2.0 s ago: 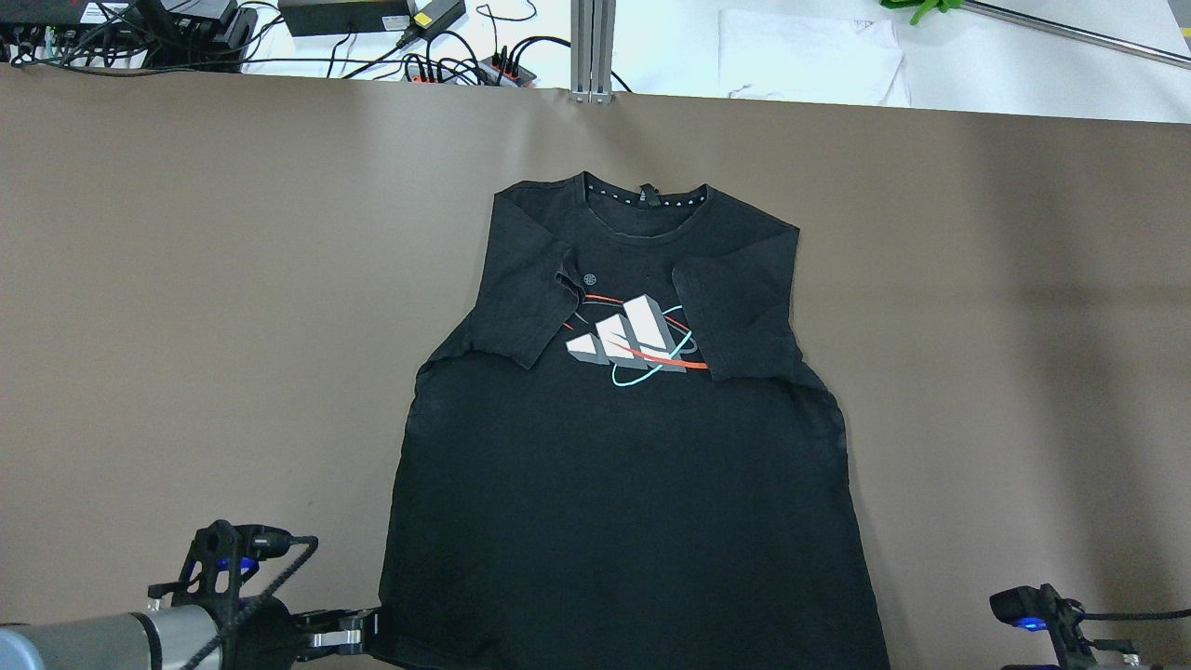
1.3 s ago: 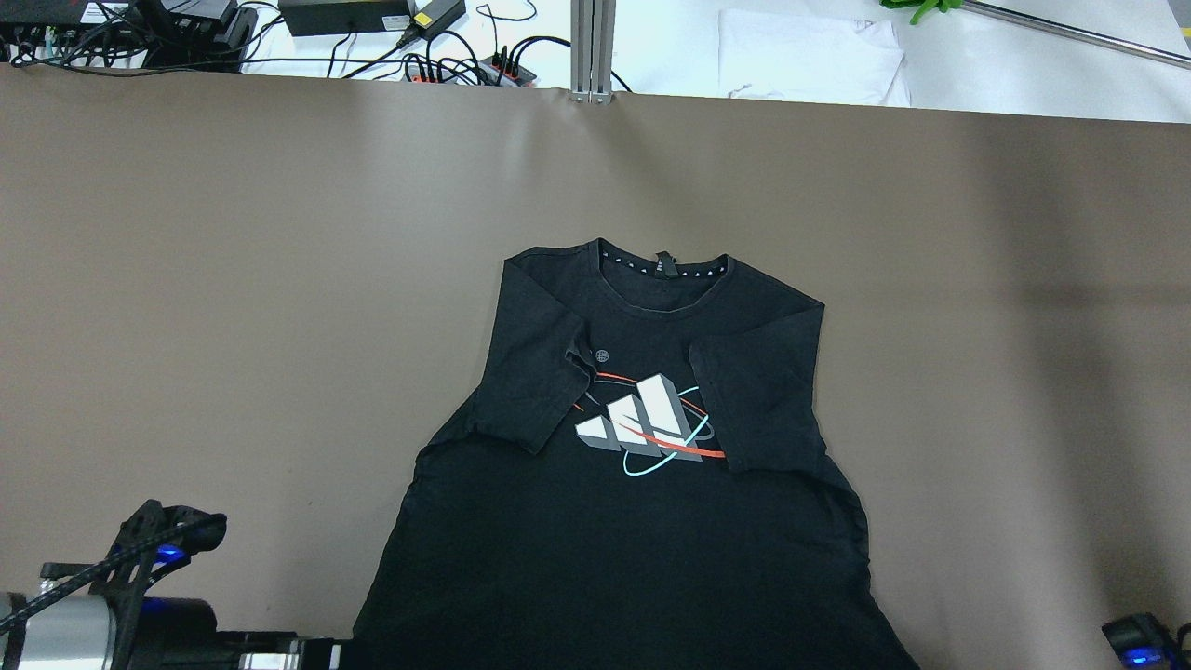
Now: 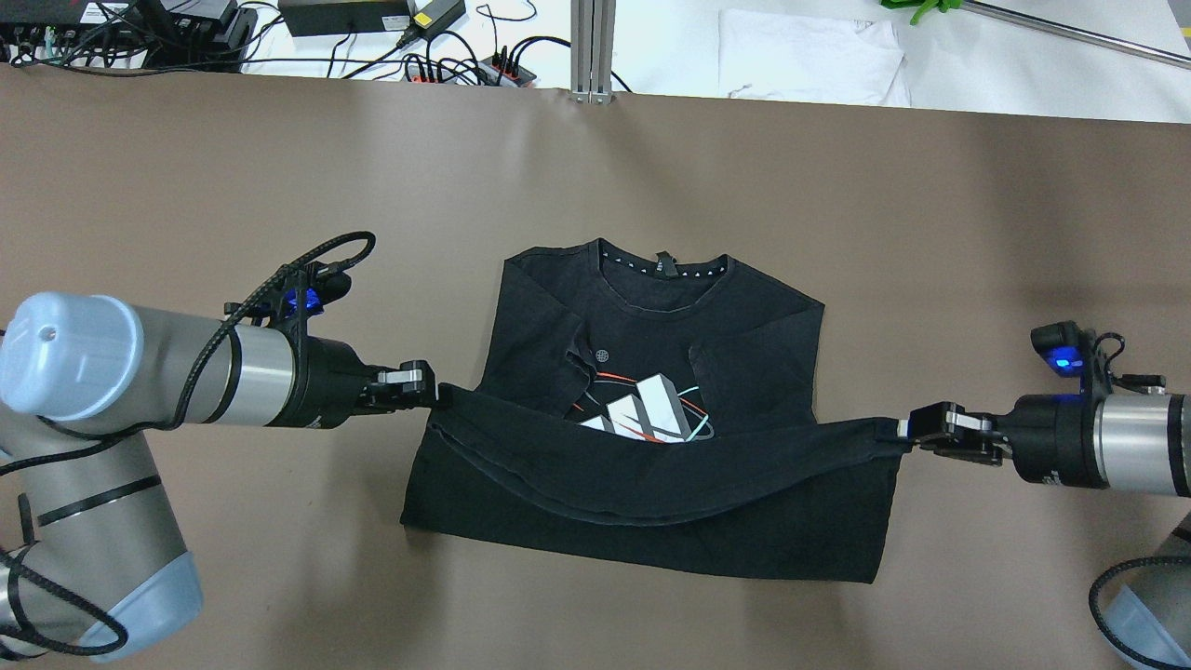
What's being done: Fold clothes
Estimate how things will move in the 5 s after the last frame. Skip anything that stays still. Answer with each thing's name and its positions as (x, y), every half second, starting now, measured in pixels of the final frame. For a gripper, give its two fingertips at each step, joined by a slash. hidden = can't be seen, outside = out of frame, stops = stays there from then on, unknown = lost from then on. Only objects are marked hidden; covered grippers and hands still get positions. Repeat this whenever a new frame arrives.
black T-shirt: (651, 424) (648, 409) (649, 397) (648, 387) (650, 376) stops
robot's left gripper: (450, 385)/(451, 385) (443, 335)/(445, 334) (451, 281)/(452, 280) (448, 265)/(449, 264) (431, 260)/(432, 259) (444, 238)/(445, 237) (459, 229)/(461, 228) (440, 230)/(474, 218) (422, 231)/(481, 212) stops
robot's right gripper: (876, 416)/(878, 417) (866, 361)/(868, 362) (874, 305)/(875, 306) (860, 287)/(862, 288) (880, 278)/(881, 279) (874, 265)/(876, 266) (855, 250)/(857, 251) (849, 244)/(875, 262) (856, 276)/(899, 309) (842, 367)/(885, 405) (835, 448)/(883, 483)

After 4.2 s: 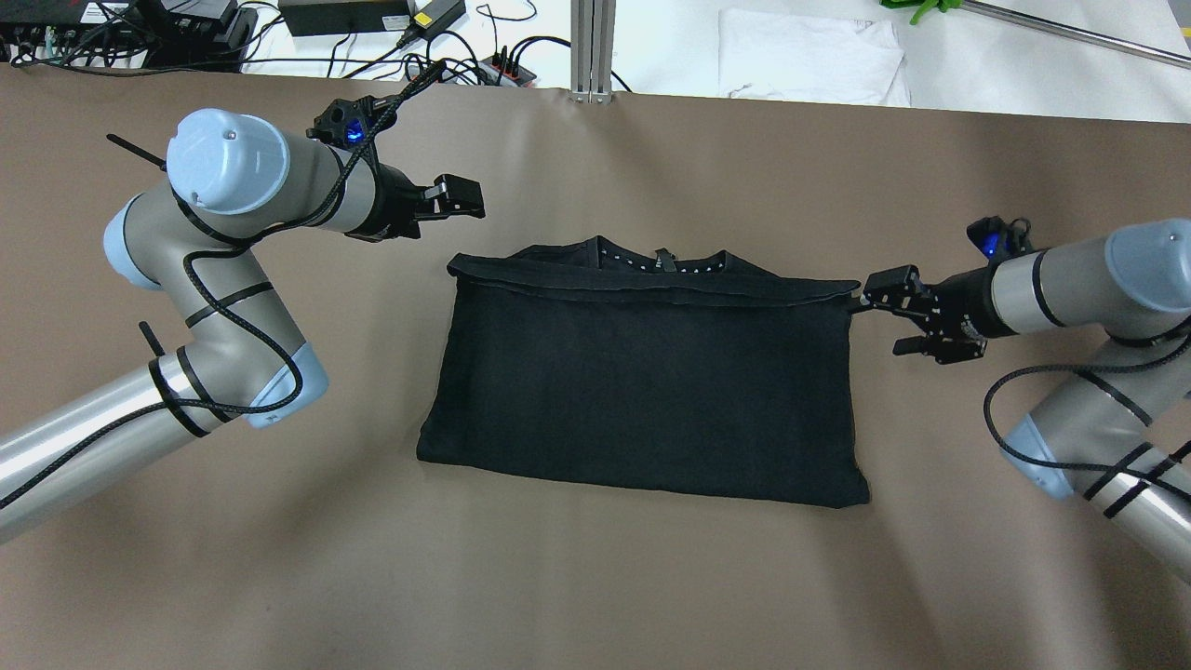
black T-shirt: (648, 372) (648, 372) (648, 372) (648, 372) (648, 372) (646, 374) (632, 411) (626, 467) (627, 476) stops
robot's left gripper: (422, 230)/(481, 210) (419, 226)/(478, 206) (417, 224)/(476, 205) (419, 226)/(477, 207) (419, 224)/(478, 205) (419, 222)/(478, 203) (416, 220)/(475, 200) (407, 218)/(466, 199) (405, 231)/(463, 212) (403, 288)/(462, 273) (376, 354)/(431, 343)
robot's right gripper: (853, 304)/(895, 342) (843, 401)/(889, 439) (827, 462)/(876, 495) (830, 469)/(879, 501) (836, 478)/(861, 495) (833, 483)/(837, 486) (773, 550)/(777, 553) outside outside (723, 544)/(777, 579) (743, 495)/(795, 529)

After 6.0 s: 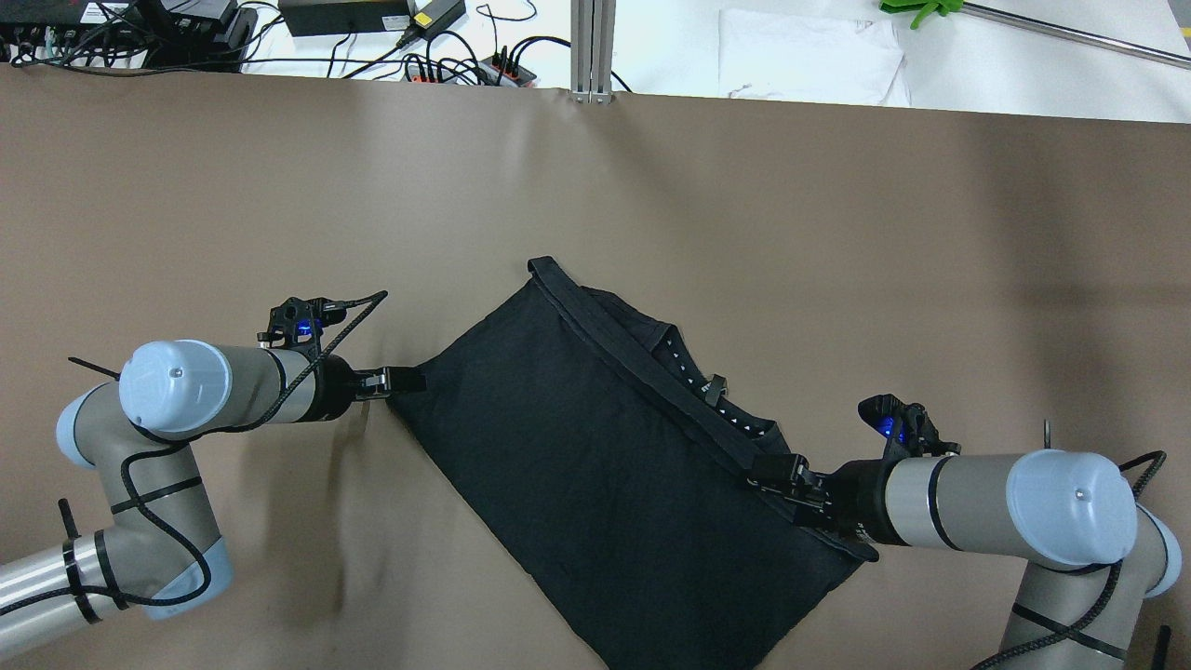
black T-shirt: (627, 476) (627, 476) (626, 475) (610, 461) (589, 432) (572, 388) (567, 371) stops
metal rod with green handle: (1051, 26) (1051, 26) (1051, 26) (1051, 26) (1051, 26) (1051, 26) (1051, 26) (1064, 22) (1096, 13) hidden hidden
robot's left gripper: (369, 391)/(424, 382) (381, 403)/(431, 396) (419, 400)/(428, 399) (414, 375)/(416, 375) (419, 294)/(421, 293) (462, 208)/(464, 207) (472, 185)/(473, 184) (484, 175)/(486, 175) (478, 165)/(498, 162) (424, 138)/(482, 126) (416, 142)/(476, 129)
robot's right gripper: (741, 480)/(793, 514) (742, 479)/(794, 513) (742, 479)/(794, 514) (743, 479)/(794, 513) (743, 472)/(794, 506) (745, 461)/(796, 496) (748, 452)/(799, 485) (749, 452)/(799, 484) (744, 454)/(797, 482) (694, 430)/(756, 446) (684, 379)/(753, 387)

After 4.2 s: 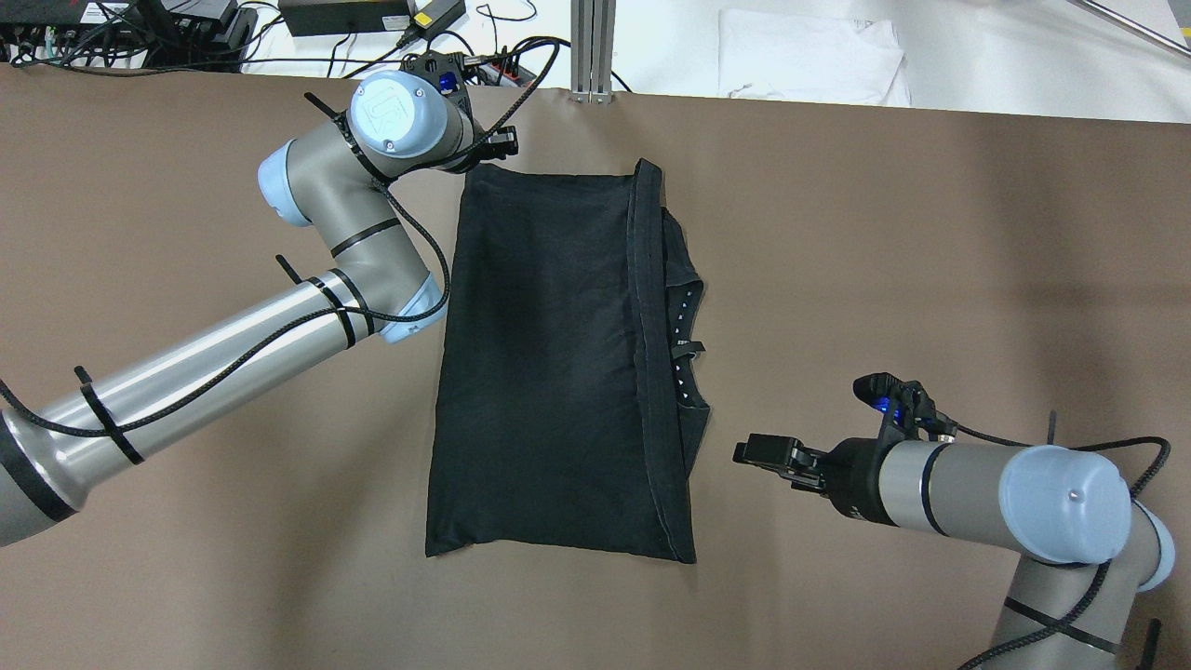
robot's left gripper: (466, 158)/(499, 153) (412, 136)/(471, 123) (421, 145)/(482, 132) (415, 155)/(475, 142) (412, 157)/(473, 145) (411, 159)/(472, 147) (407, 163)/(467, 151) (410, 164)/(470, 152) (412, 164)/(472, 151) (418, 170)/(478, 158) (418, 173)/(478, 160)
robot's right gripper: (739, 452)/(792, 478) (676, 412)/(742, 423) (698, 363)/(768, 366) (667, 317)/(733, 314) (641, 330)/(705, 326) (634, 336)/(696, 331) (616, 327)/(676, 322) (629, 320)/(688, 313) (656, 318)/(715, 310) (705, 298)/(763, 287) (704, 291)/(763, 281)

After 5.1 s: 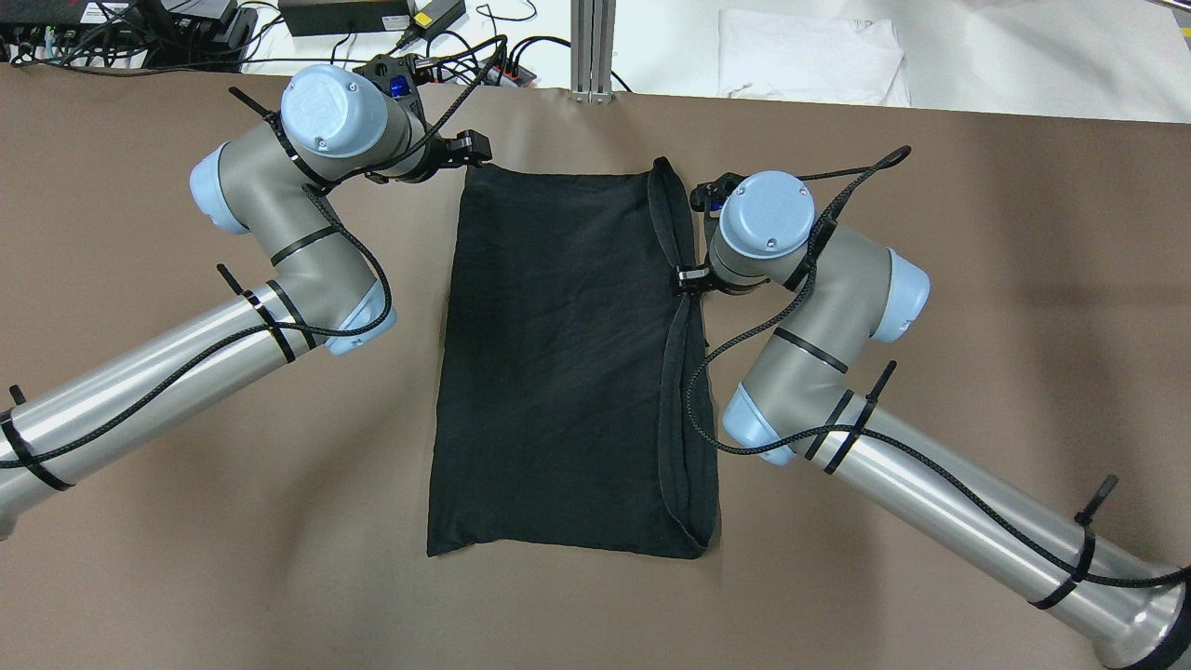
robot's right gripper: (693, 292)/(753, 283) (668, 300)/(727, 293) (679, 287)/(737, 277) (715, 302)/(771, 293) (723, 276)/(781, 272) (662, 277)/(724, 291) (597, 346)/(655, 366) (630, 391)/(685, 409) (645, 402)/(700, 420) (637, 393)/(694, 414) (656, 402)/(708, 437)

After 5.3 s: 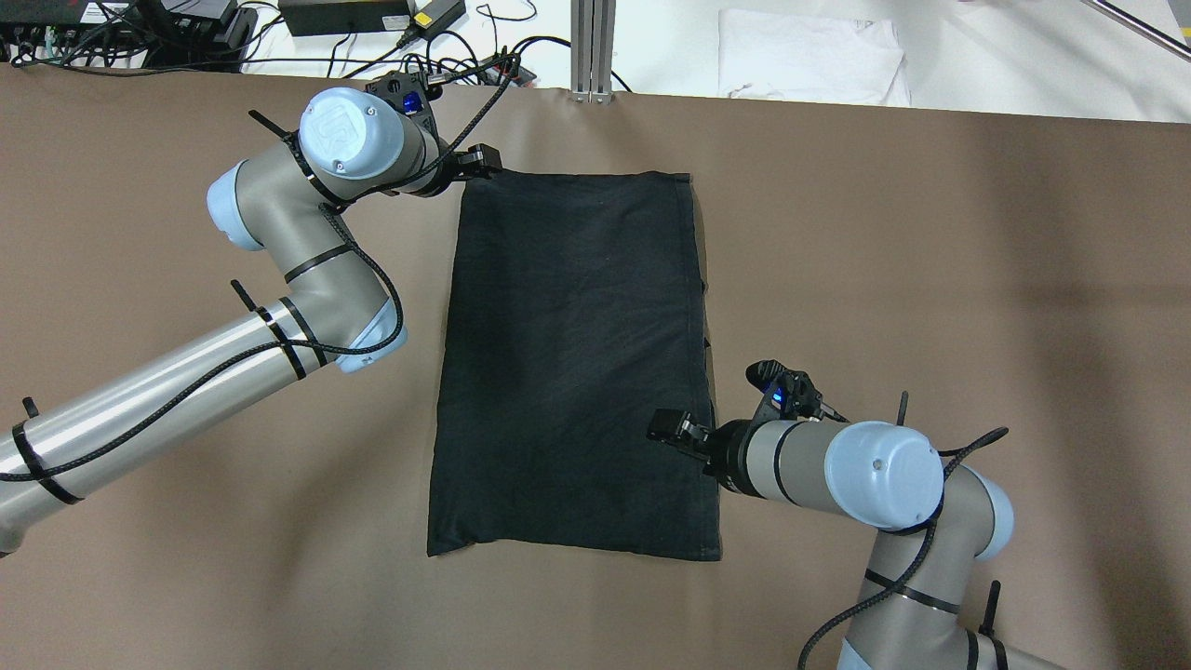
black T-shirt: (575, 365) (575, 365) (575, 365) (575, 365) (575, 365) (568, 360) (561, 355) stops
robot's left gripper: (427, 185)/(487, 172) (427, 186)/(487, 173) (428, 189)/(488, 177) (429, 189)/(489, 176) (429, 193)/(489, 181) (429, 193)/(488, 181) (431, 193)/(490, 180) (423, 227)/(480, 205) (398, 309)/(452, 282) (387, 417)/(439, 390) (389, 485)/(441, 459)
robot's right gripper: (653, 430)/(705, 463) (640, 481)/(692, 512) (635, 488)/(688, 518) (643, 481)/(695, 511) (613, 471)/(664, 500) (585, 463)/(612, 481) (599, 474)/(603, 477) (592, 471)/(596, 474) (597, 473)/(601, 476) stops

